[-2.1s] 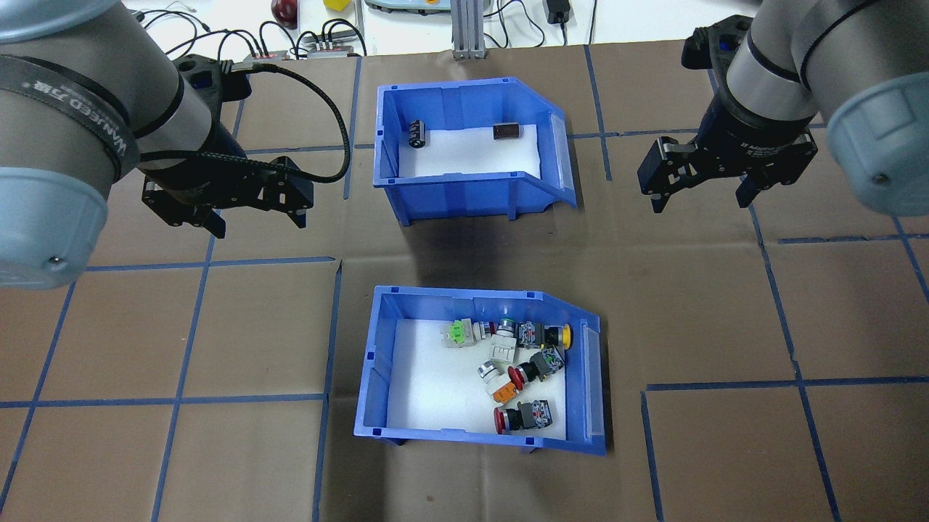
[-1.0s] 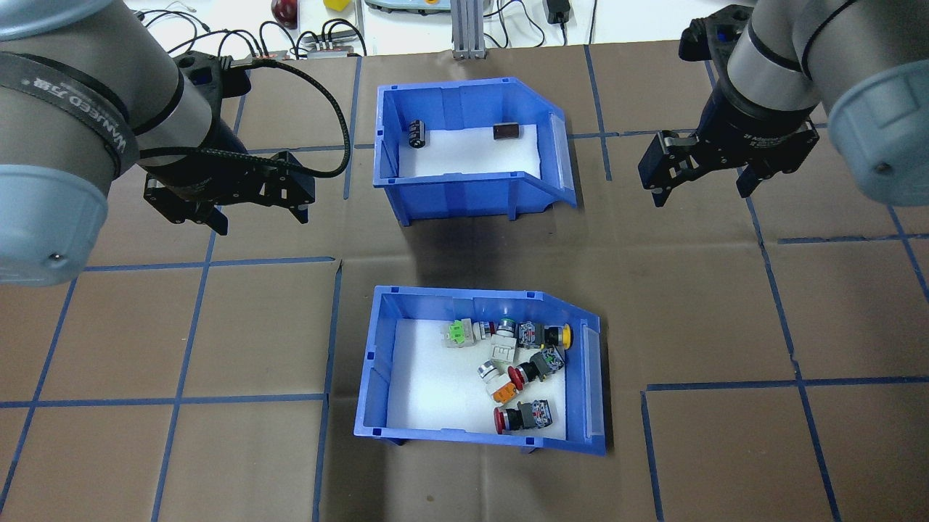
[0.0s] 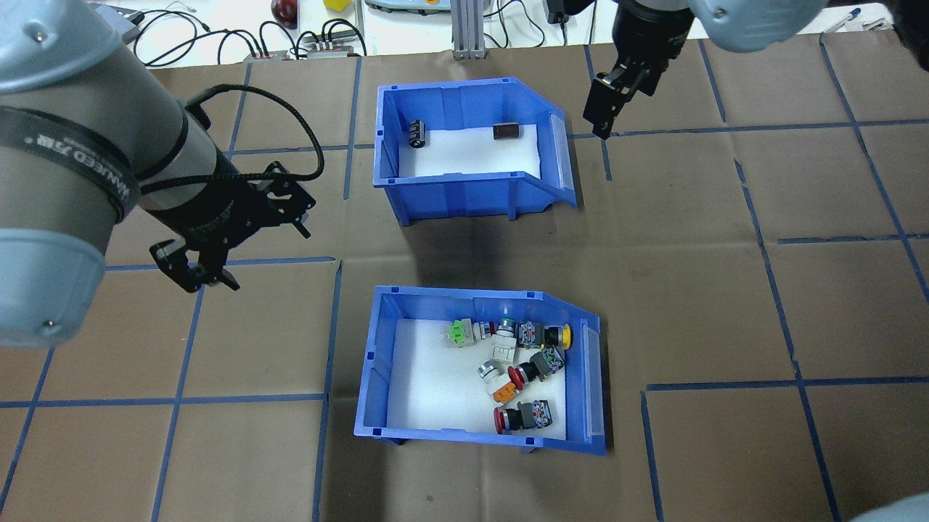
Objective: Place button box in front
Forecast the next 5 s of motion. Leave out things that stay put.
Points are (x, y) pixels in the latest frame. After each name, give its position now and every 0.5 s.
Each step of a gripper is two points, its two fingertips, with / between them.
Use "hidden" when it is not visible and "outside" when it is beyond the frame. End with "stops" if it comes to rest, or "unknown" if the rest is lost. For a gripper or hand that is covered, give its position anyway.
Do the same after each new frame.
blue bin with push buttons: (480, 368) (480, 368) (480, 368) (480, 368) (480, 368) (480, 368) (480, 366) (455, 320) (386, 209) (398, 160) (433, 142)
blue bin with black capacitors: (472, 151) (472, 151) (472, 151) (472, 151) (472, 151) (473, 144) (481, 127) (553, 100) (696, 86) (743, 116) (759, 159)
robot's left gripper: (238, 279)/(303, 234) (313, 385)/(355, 316) (391, 477)/(408, 397) (434, 491)/(438, 417) (451, 480)/(452, 412) (458, 443)/(458, 441) (462, 429)/(462, 429) (425, 368)/(425, 368) (359, 265)/(359, 265) (386, 194)/(386, 194) (434, 185)/(434, 185)
robot's right gripper: (604, 134)/(647, 95) (513, 135)/(534, 89) (444, 168)/(454, 122) (447, 200)/(452, 159) (450, 193)/(451, 181) (450, 179)/(451, 175) (466, 149)/(466, 146) (563, 116)/(562, 112) (684, 117)/(683, 114) (752, 168)/(751, 165) (769, 227)/(767, 223)

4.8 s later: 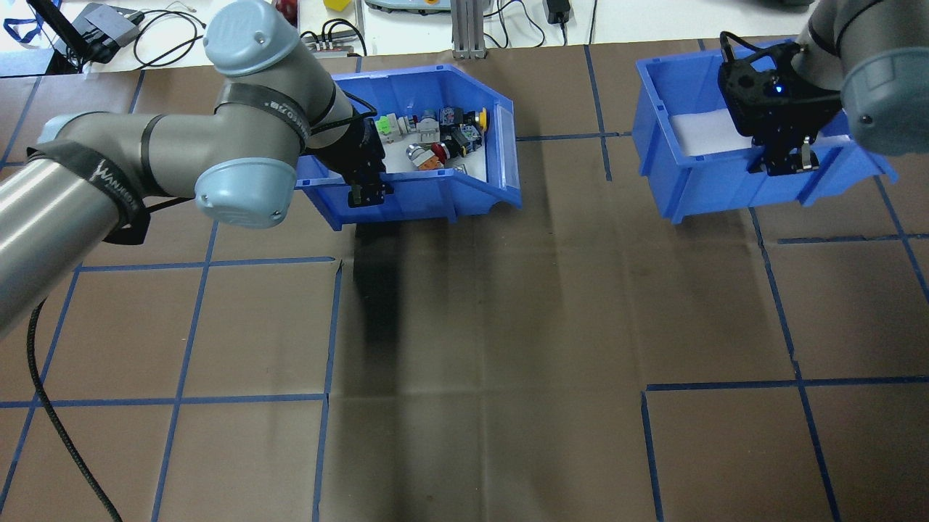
blue bin with push buttons: (411, 145) (456, 139) (458, 146) stops
blue bin with black capacitors: (756, 132) (761, 189) (760, 219) (752, 253) (718, 281) (656, 302) (603, 307) (563, 312) (538, 315) (532, 318) (531, 322)
robot's left gripper: (416, 186)/(416, 186) (443, 182)/(443, 178) (435, 200)/(440, 152) (419, 202)/(425, 154) (360, 227)/(370, 180) (283, 198)/(330, 149) (233, 155)/(306, 144) (228, 144)/(297, 152) (217, 138)/(286, 149) (190, 131)/(262, 147) (186, 128)/(259, 143)
robot's right gripper: (767, 203)/(766, 200) (767, 240)/(765, 236) (764, 264)/(763, 260) (751, 308)/(749, 303) (717, 342)/(716, 337) (648, 366)/(647, 360) (588, 373)/(588, 366) (543, 381)/(543, 375) (510, 380)/(510, 374) (507, 408)/(505, 342) (511, 396)/(510, 326)

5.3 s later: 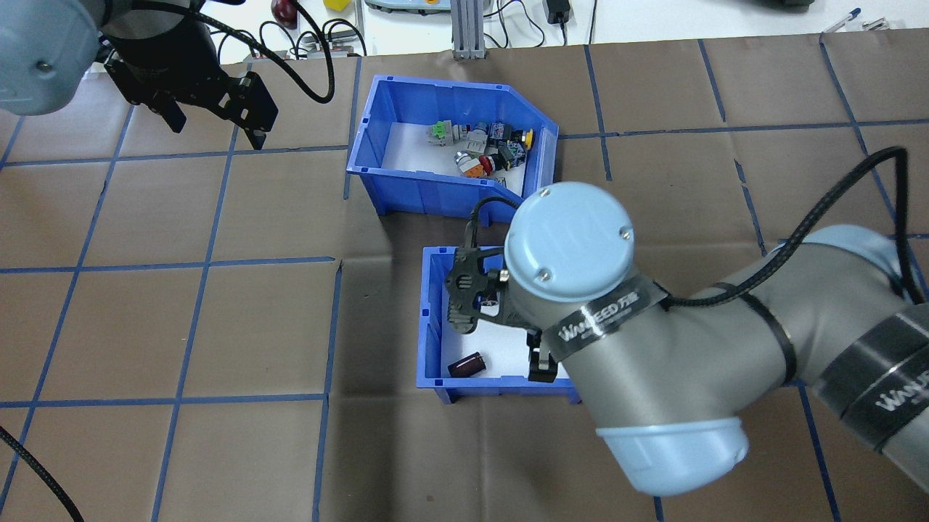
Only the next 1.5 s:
robot's right gripper: (538, 356)/(543, 286) (612, 260)/(639, 197) (645, 205)/(706, 165) (662, 194)/(739, 182)

